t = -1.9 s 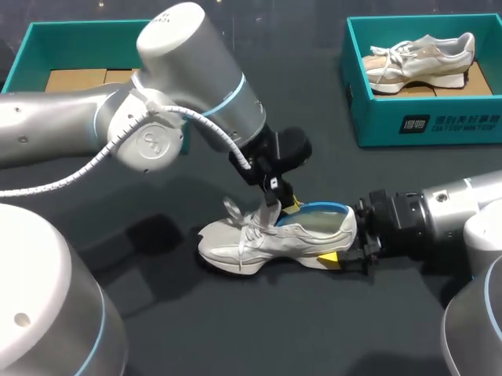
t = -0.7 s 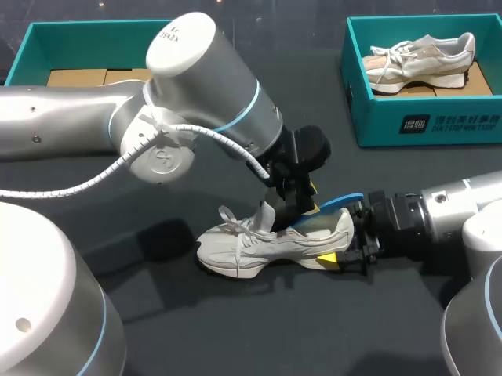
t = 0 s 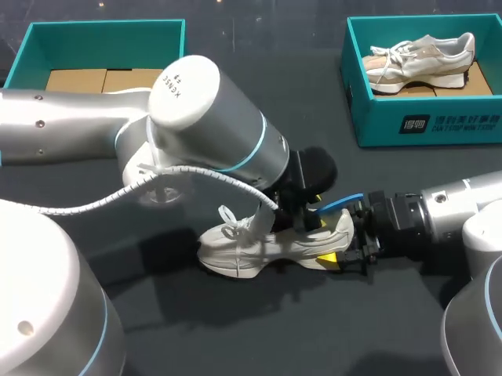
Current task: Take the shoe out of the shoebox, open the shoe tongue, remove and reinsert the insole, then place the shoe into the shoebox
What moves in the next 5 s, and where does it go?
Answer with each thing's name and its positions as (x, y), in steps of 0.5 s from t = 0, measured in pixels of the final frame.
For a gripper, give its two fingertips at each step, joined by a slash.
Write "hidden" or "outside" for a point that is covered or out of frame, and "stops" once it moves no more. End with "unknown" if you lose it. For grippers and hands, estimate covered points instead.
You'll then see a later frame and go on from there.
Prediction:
blue and black insole: (300, 220) (300, 219) (314, 208) (325, 189) (334, 168) (317, 156) (299, 149) (277, 156) (262, 163) stops
robot's left gripper: (316, 205)/(321, 225) (322, 208)/(326, 222) (335, 204)/(336, 206) (350, 182)/(351, 184) (359, 162)/(360, 164) (339, 136)/(340, 137) (321, 122)/(322, 123) (286, 130)/(286, 132) (279, 138)/(279, 140) stops
robot's right gripper: (318, 260)/(314, 228) (318, 260)/(314, 228) (318, 260)/(314, 228) (318, 260)/(314, 228) (318, 260)/(314, 228) (318, 260)/(314, 228) (318, 260)/(314, 228) (318, 260)/(314, 228) (318, 260)/(314, 228) (319, 260)/(315, 229) (342, 262)/(336, 228)

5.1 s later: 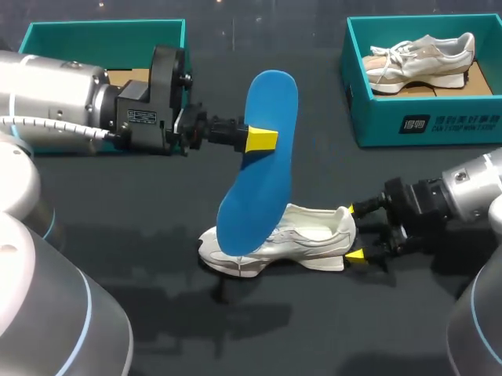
white sneaker: (277, 242) (277, 242) (277, 242) (277, 242) (277, 242) (277, 242) (277, 242) (277, 242) (277, 242) (278, 240) (284, 230)
robot's right gripper: (348, 259)/(342, 225) (360, 253)/(355, 220) (359, 254)/(356, 222) (355, 252)/(356, 218) (350, 249)/(352, 213) (341, 242)/(340, 204) (320, 230)/(317, 192) (304, 230)/(300, 194) (298, 229)/(295, 208) (298, 224)/(298, 223) (303, 219)/(304, 218)

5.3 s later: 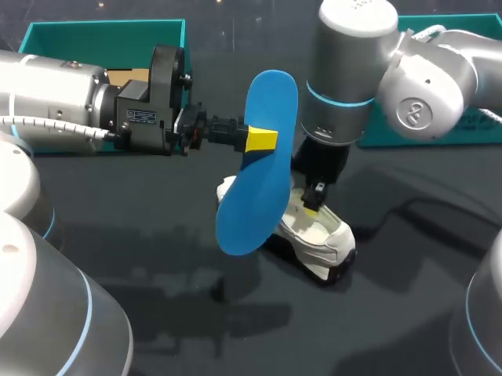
blue and black insole: (259, 164) (259, 164) (259, 164) (259, 164) (259, 164) (259, 164) (259, 164) (259, 164) (259, 159) (261, 147) (265, 141)
robot's right gripper: (310, 217)/(311, 215) (312, 216)/(314, 215) (296, 219)/(298, 219) (292, 228)/(294, 228) (300, 235)/(302, 235) (295, 233)/(307, 232) (289, 220)/(324, 216) (304, 205)/(335, 207) (326, 187)/(349, 194) (334, 155)/(350, 167) (340, 144)/(351, 161)

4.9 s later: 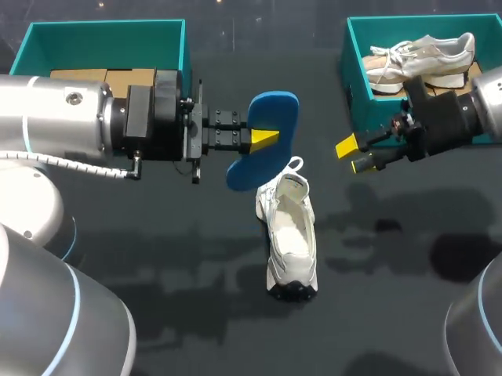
blue and black insole: (265, 141) (267, 142) (268, 143) (274, 136) (284, 130) (299, 128) (303, 129) (302, 124) (310, 139) (309, 144) (304, 152)
robot's left gripper: (277, 133)/(278, 136) (282, 144)/(282, 148) (278, 152)/(279, 155) (288, 150)/(288, 153) (296, 142)/(296, 144) (312, 142)/(311, 144) (316, 144)/(316, 146) (316, 143)/(315, 148) (280, 114)/(273, 148) (252, 109)/(239, 146) (248, 96)/(222, 128)
robot's right gripper: (337, 153)/(351, 166) (346, 124)/(354, 148) (347, 108)/(352, 136) (343, 102)/(347, 133) (315, 101)/(322, 134) (303, 109)/(309, 136) (299, 119)/(301, 131) (300, 125)/(300, 126) (308, 137)/(308, 138) (308, 141)/(308, 143) (298, 157)/(298, 159)

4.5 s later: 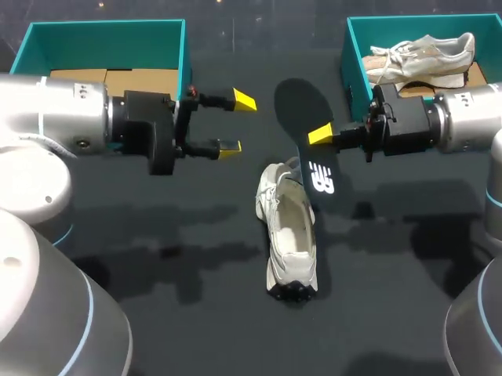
blue and black insole: (309, 144) (304, 152) (300, 159) stops
robot's left gripper: (252, 109)/(239, 146) (248, 96)/(222, 128) (267, 69)/(234, 102) (309, 53)/(265, 81) (332, 50)/(281, 67) (336, 60)/(284, 67) (325, 52)/(273, 65) (286, 67)/(237, 90) (254, 72)/(215, 104) (232, 91)/(206, 123) (237, 108)/(226, 141)
robot's right gripper: (308, 141)/(308, 143) (298, 157)/(298, 159) stops

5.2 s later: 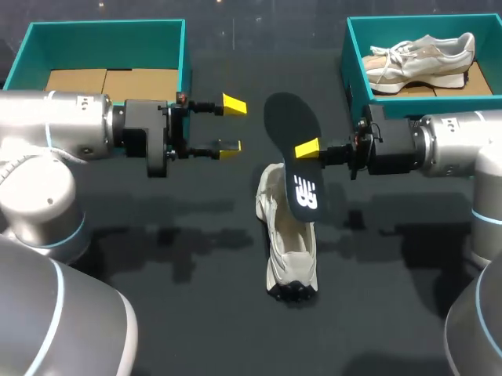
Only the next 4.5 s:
blue and black insole: (296, 156) (291, 157) (286, 159) (285, 158) (285, 157) (282, 157) (267, 164) (254, 179) (253, 182) (246, 179)
robot's left gripper: (245, 112)/(240, 146) (255, 118)/(251, 151) (276, 126)/(272, 145) (286, 132)/(283, 145) (291, 135)/(289, 143) (290, 138)/(289, 140) (273, 142)/(273, 144) (260, 157)/(259, 159) (264, 161)/(264, 163) (259, 160)/(259, 162)
robot's right gripper: (295, 154)/(295, 156) (289, 156)/(289, 157) (282, 156)/(282, 158) (281, 156)/(281, 158) (281, 155)/(281, 157) (282, 153)/(282, 160) (309, 148)/(302, 172) (328, 166)/(323, 174) (334, 173)/(331, 171) (349, 196)/(346, 179)

